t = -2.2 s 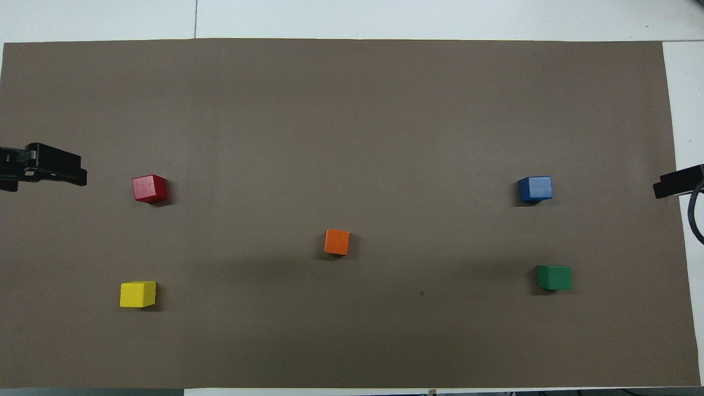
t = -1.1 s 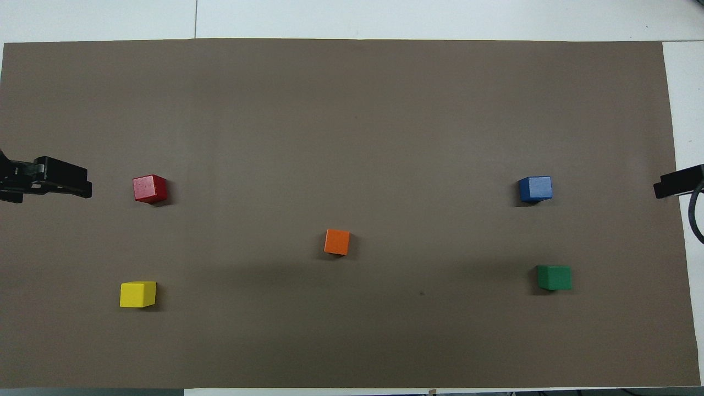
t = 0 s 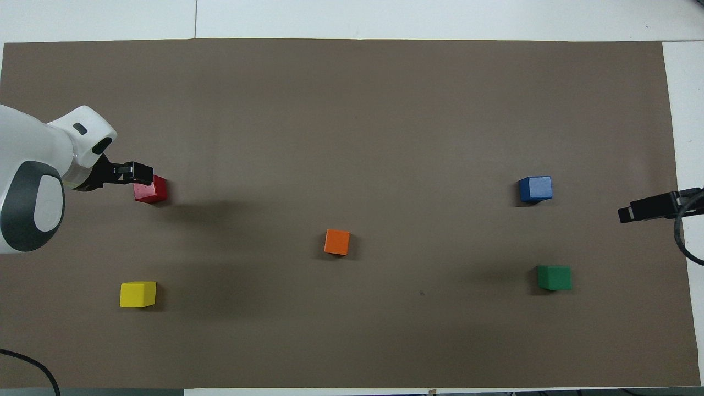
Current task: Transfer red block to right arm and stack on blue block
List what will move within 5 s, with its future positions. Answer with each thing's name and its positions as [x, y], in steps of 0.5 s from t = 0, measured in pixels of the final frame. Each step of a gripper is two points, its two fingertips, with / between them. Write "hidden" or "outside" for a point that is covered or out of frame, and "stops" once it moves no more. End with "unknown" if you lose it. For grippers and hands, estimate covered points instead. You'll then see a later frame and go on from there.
red block: [151, 189] [151, 189] [152, 190] [148, 189] [190, 207] [248, 231] [290, 240] [317, 249] [332, 252] [349, 256] [349, 256]
robot's left gripper: [145, 177]/[101, 179] [149, 179]/[108, 183] [166, 184]/[128, 190] [158, 184]/[136, 189] [190, 183]/[167, 197] [261, 215]/[242, 241] [300, 224]/[290, 255] [321, 234]/[318, 267] [345, 238]/[347, 271] [353, 237]/[357, 269] [351, 236]/[355, 268]
robot's right gripper: [655, 213]/[613, 217] [582, 211]/[568, 210] [513, 190]/[525, 185] [446, 215]/[472, 207] [426, 241]/[466, 227] [399, 256]/[443, 237] [387, 267]/[430, 251] [373, 254]/[415, 246] [352, 247]/[391, 244] [330, 244]/[368, 243] [329, 246]/[354, 246]

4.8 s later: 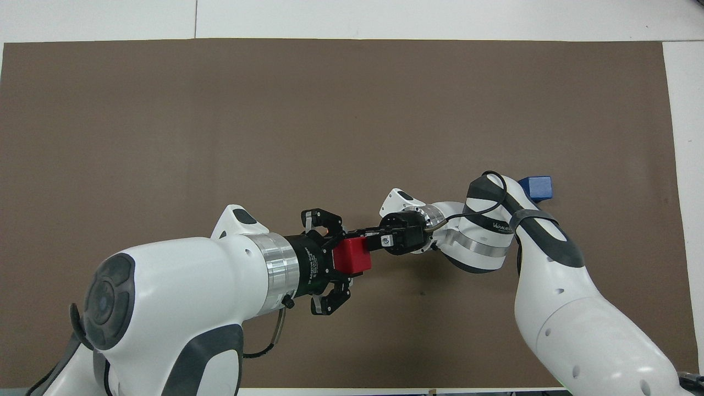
red block: [351, 255] [347, 257] [345, 256] [344, 250] [353, 235] [390, 209] [443, 205] [498, 211] [559, 192] [571, 182] [554, 179]
robot's left gripper: [352, 235]/[357, 267] [349, 238]/[353, 270] [335, 223]/[343, 269] [240, 179]/[249, 236] [170, 159]/[158, 209] [137, 157]/[98, 192] [99, 172]/[43, 193] [93, 190]/[33, 209] [76, 184]/[11, 194] [83, 179]/[18, 188] [86, 159]/[23, 166]
robot's right gripper: [328, 245]/[364, 244] [327, 248]/[352, 247] [326, 246]/[348, 245] [325, 244]/[347, 244] [331, 226]/[352, 223] [371, 203]/[387, 196] [422, 201]/[428, 194] [492, 208]/[482, 208] [567, 181]/[543, 183] [580, 173]/[551, 174] [562, 171]/[536, 171]

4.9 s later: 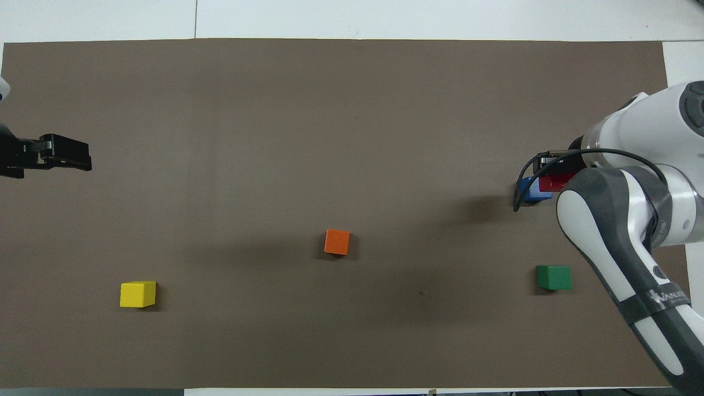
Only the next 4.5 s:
red block: [558, 178] [542, 181] [548, 184] stops
robot's left gripper: [84, 161]/[20, 169] [103, 161]/[40, 162] [106, 172]/[43, 168] [94, 175]/[29, 172] [91, 176]/[26, 173] [93, 180]/[29, 178] stops
robot's right gripper: [566, 171]/[539, 170] [550, 173]/[525, 172] [563, 172]/[539, 171] [557, 179]/[534, 178] [552, 178]/[529, 178] [561, 178]/[524, 178] [563, 177]/[524, 177] [601, 156]/[557, 164] [657, 182]/[607, 191] outside/[651, 213]

